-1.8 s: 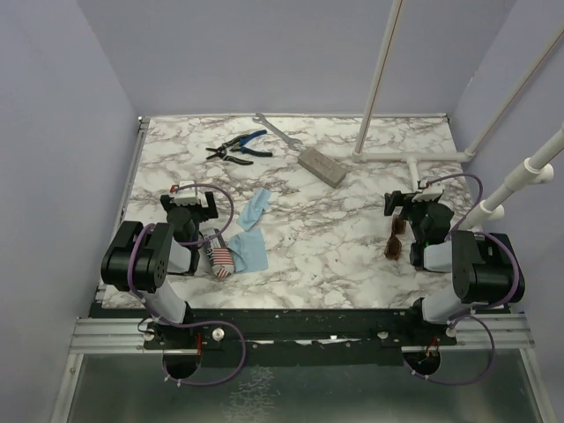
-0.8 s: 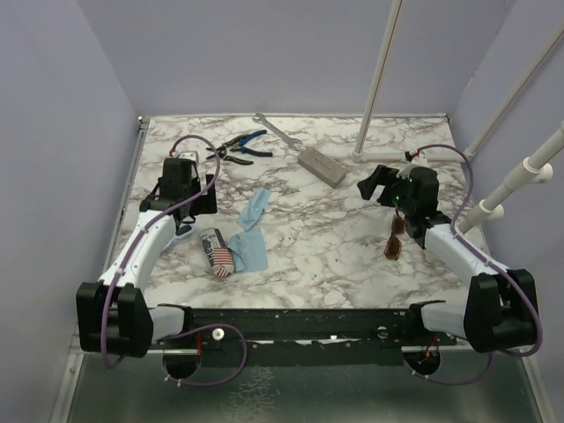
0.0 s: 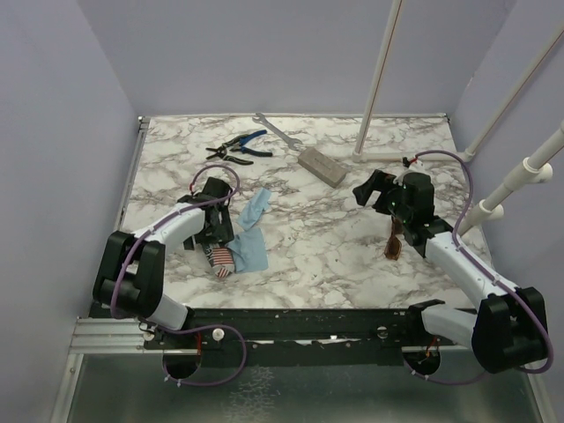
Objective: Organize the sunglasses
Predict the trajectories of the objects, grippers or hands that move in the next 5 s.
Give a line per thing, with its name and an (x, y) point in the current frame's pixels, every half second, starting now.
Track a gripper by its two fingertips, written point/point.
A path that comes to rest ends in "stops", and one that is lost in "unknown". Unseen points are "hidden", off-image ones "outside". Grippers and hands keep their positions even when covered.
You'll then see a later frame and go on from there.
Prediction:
flag-patterned glasses case: (217, 253) (215, 249) (234, 204) (251, 190) (255, 201) (258, 201) (261, 202) (264, 203) (263, 202) (262, 194) (263, 192)
robot's left gripper: (195, 247)/(223, 242) (201, 244)/(220, 241) (229, 173)/(248, 176) (259, 167)/(270, 188) (261, 181)/(269, 207) (263, 180)/(270, 206) (255, 175)/(268, 209) (261, 191)/(268, 211) (260, 191)/(267, 212) (257, 183)/(266, 205) (257, 187)/(265, 208)
robot's right gripper: (355, 189)/(380, 196) (354, 192)/(378, 199) (338, 183)/(357, 170) (288, 223)/(285, 189) (254, 226)/(243, 191) (252, 222)/(245, 200) (258, 222)/(255, 199) (258, 224)/(254, 202) (255, 219)/(255, 187) (261, 209)/(266, 178) (268, 212)/(268, 183)

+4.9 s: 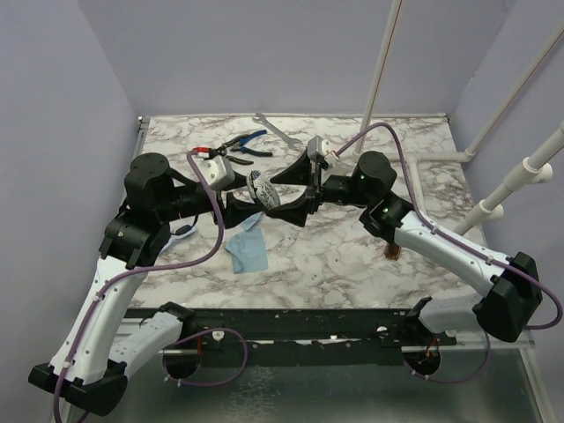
robot's left gripper: (256, 184)/(265, 206) (256, 185)/(264, 207) (257, 190)/(264, 213) (257, 188)/(266, 222) (262, 184)/(269, 206) (261, 184)/(269, 207) (261, 187)/(269, 209) (259, 183)/(268, 204) (255, 177)/(266, 197) (257, 184)/(267, 204) (255, 198)/(266, 215)
robot's right gripper: (267, 209)/(270, 180) (266, 208)/(266, 185) (268, 216)/(265, 194) (268, 216)/(264, 194) (266, 214)/(263, 193) (269, 212)/(266, 191) (268, 211)/(265, 178) (273, 202)/(270, 177) (275, 190)/(276, 171) (281, 173)/(287, 157) (307, 182)/(319, 154)

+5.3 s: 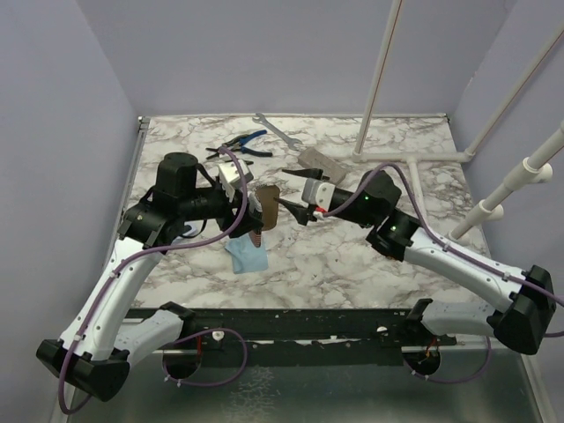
flag-patterned glasses case: (264, 211) (262, 211) (259, 209) (274, 208) (295, 208) (301, 209) (306, 210) (304, 206) stops
robot's left gripper: (255, 205)/(264, 222) (254, 206)/(263, 224) (253, 204)/(262, 221) (249, 189)/(266, 219) (232, 187)/(257, 210) (223, 193)/(250, 212) (222, 193)/(250, 212) (222, 193)/(250, 212) (222, 200)/(247, 222) (202, 214)/(218, 235) (173, 219)/(196, 235)
robot's right gripper: (275, 194)/(282, 169) (264, 183)/(266, 172) (264, 181)/(264, 180) (285, 186)/(285, 185) (326, 199)/(326, 199) (333, 216)/(333, 216) (331, 213)/(335, 214) (327, 203)/(331, 204) (325, 200)/(336, 201) (289, 206)/(310, 191) (234, 252)/(247, 240)

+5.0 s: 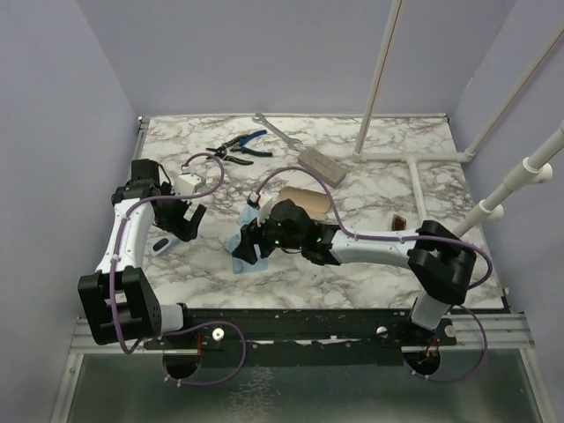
light blue cleaning cloth: (248, 251) (248, 251) (247, 252) (256, 251) (265, 252) (274, 250) (277, 250) (279, 249) stops
robot's left gripper: (173, 219)/(196, 235) (166, 220)/(191, 236) (174, 219)/(197, 235) (213, 228)/(221, 253) (236, 242)/(235, 262) (258, 244)/(254, 262) (263, 240)/(261, 250) (267, 239)/(264, 250) (268, 237)/(266, 245) (272, 234)/(270, 243) (271, 233)/(270, 240)
robot's right gripper: (234, 252)/(247, 240) (230, 263)/(241, 255) (237, 264)/(238, 264) (263, 259)/(263, 258) (279, 251)/(279, 251) (288, 248)/(289, 248) stops

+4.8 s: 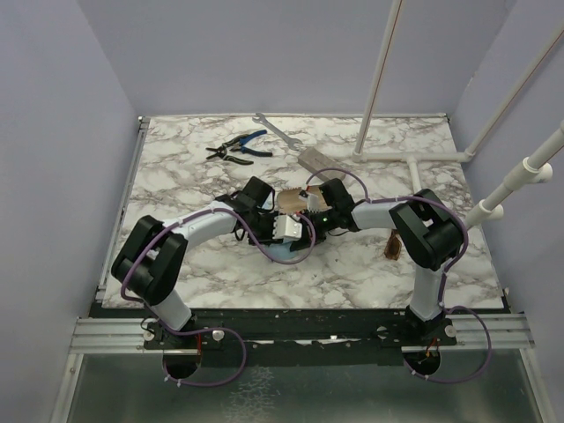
light blue cleaning cloth: (280, 245) (281, 246) (281, 247) (280, 249) (279, 251) (280, 251) (280, 252) (279, 252) (279, 244) (273, 239) (264, 248)
robot's left gripper: (272, 235)/(271, 244) (270, 230)/(269, 238) (271, 236)/(270, 243) (272, 234)/(267, 249) (283, 229)/(284, 247) (285, 230)/(288, 244) (275, 221)/(278, 234) (272, 235)/(272, 236) (274, 223)/(274, 223) (264, 208)/(264, 208) (252, 249)/(252, 249)
robot's right gripper: (291, 249)/(291, 249) (292, 250)/(292, 250) (292, 250)/(292, 250) (292, 250)/(292, 250) (291, 249)/(292, 249) (291, 251)/(291, 251) (292, 251)/(292, 251) (292, 251)/(292, 251) (292, 242)/(292, 242) (289, 211)/(289, 210) (279, 257)/(279, 257)

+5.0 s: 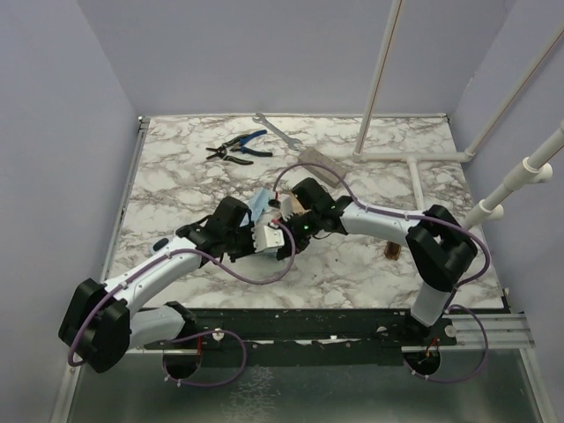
light blue cleaning cloth: (264, 249) (260, 269) (259, 234) (256, 223) (254, 213) (257, 209) (260, 209) (261, 209) (263, 213) (270, 227) (277, 228)
robot's left gripper: (252, 248)/(252, 249) (242, 274)/(242, 274) (247, 223)/(247, 223) (251, 205)/(251, 205) (250, 202)/(250, 203) (252, 201)/(252, 201) (255, 200)/(255, 201) (256, 201)/(257, 201) (256, 204)/(256, 204) (261, 226)/(261, 226) (271, 225)/(271, 225)
robot's right gripper: (279, 257)/(279, 257) (273, 274)/(273, 274) (277, 224)/(277, 224) (283, 210)/(284, 210) (283, 231)/(288, 216) (270, 216)/(275, 203) (266, 215)/(269, 205) (263, 209)/(265, 203) (267, 206)/(267, 206) (285, 218)/(285, 217) (289, 220)/(289, 219)

